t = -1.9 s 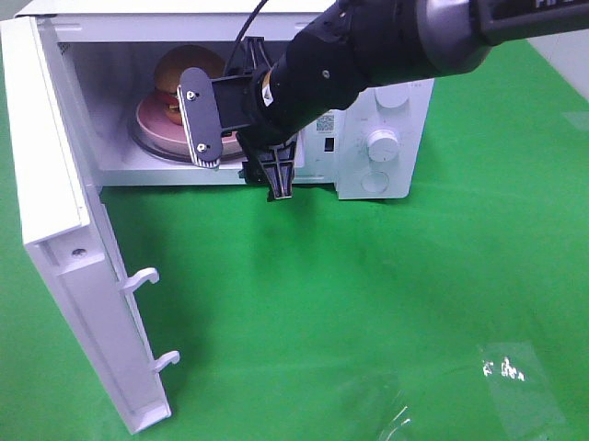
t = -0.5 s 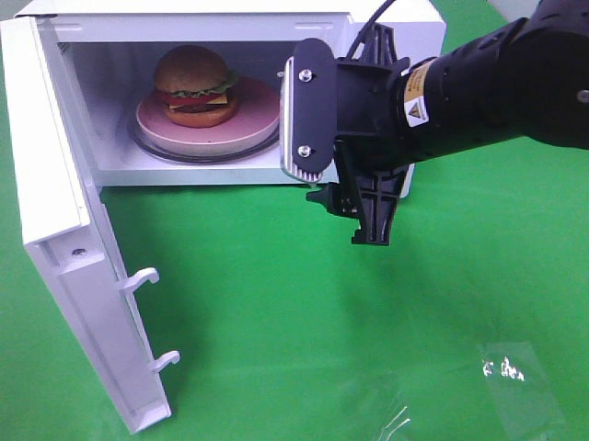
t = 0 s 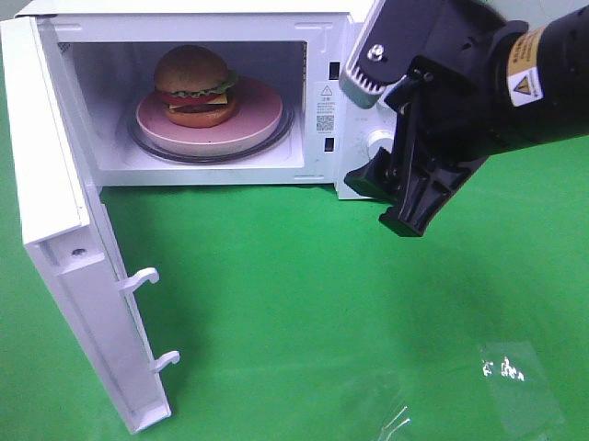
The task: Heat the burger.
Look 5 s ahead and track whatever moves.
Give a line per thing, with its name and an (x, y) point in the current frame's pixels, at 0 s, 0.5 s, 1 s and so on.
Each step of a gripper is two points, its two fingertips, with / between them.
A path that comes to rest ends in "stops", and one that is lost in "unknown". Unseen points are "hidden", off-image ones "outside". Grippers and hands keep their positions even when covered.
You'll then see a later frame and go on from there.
right gripper: (347, 179)/(387, 104) (434, 220)/(502, 147) (534, 290)/(574, 247) outside outside outside outside outside outside outside outside

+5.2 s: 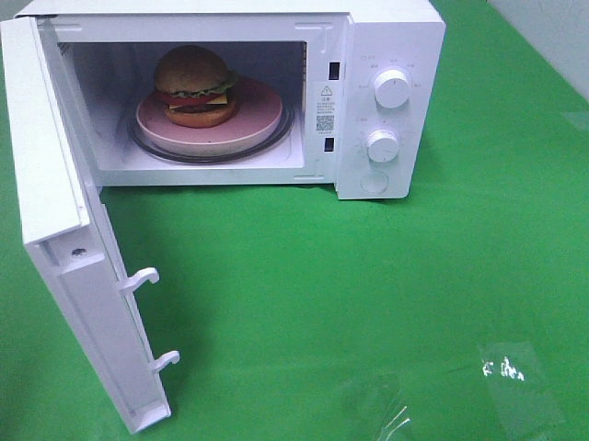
white microwave door: (74, 211) (74, 211) (74, 211) (74, 211) (74, 211) (74, 211) (101, 201) (152, 165) (189, 129) (190, 118) (190, 111)
left gripper: outside outside outside outside outside (15, 154)/(9, 147) (43, 148)/(38, 140) (109, 142)/(103, 135) (177, 133)/(171, 126) (226, 112)/(220, 106) (263, 101)/(256, 95)

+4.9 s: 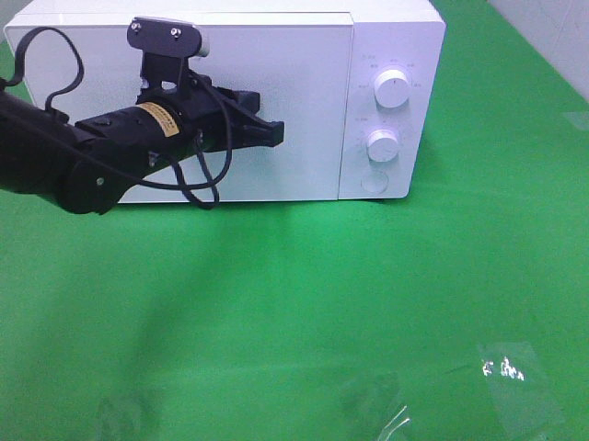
left gripper: (259, 100)/(252, 95) (280, 102)/(273, 96) (320, 140)/(311, 132) (301, 204)/(289, 194) (203, 196)/(189, 185) outside outside outside outside outside outside

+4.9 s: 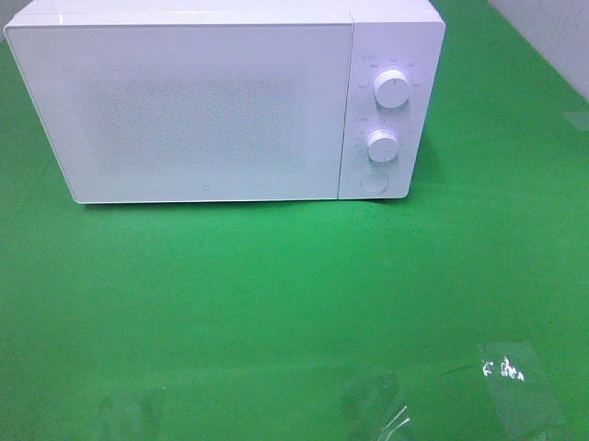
right gripper: outside outside outside outside outside (572, 70)/(587, 78) (542, 86)/(587, 94) (516, 117)/(586, 127) (469, 143)/(543, 153) (405, 152)/(474, 160) (367, 152)/(431, 157)

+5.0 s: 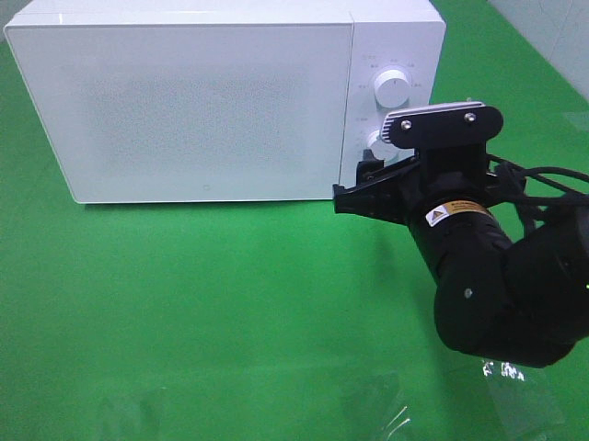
right gripper: (367, 152)/(431, 157) (359, 143)/(419, 147) (356, 137)/(412, 140) (358, 135)/(413, 139) (355, 135)/(411, 139) (353, 135)/(408, 139) (367, 137)/(398, 140) (370, 134)/(394, 151) (379, 130)/(385, 161) stops

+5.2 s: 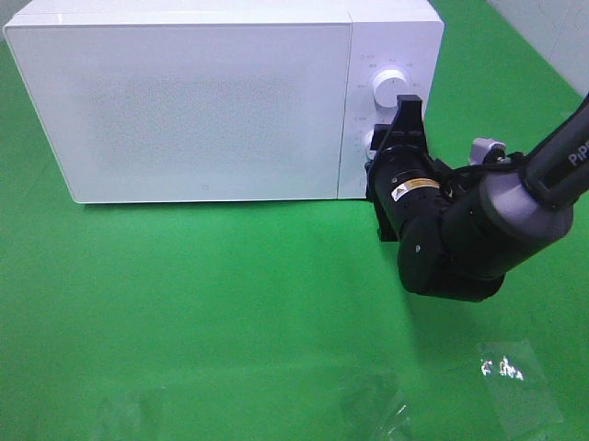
right gripper: (383, 130)/(380, 162) (383, 130)/(379, 162) (378, 119)/(377, 172) (363, 150)/(393, 194) (391, 192)/(436, 211) (429, 238)/(487, 227) (467, 283)/(537, 243) outside outside outside outside

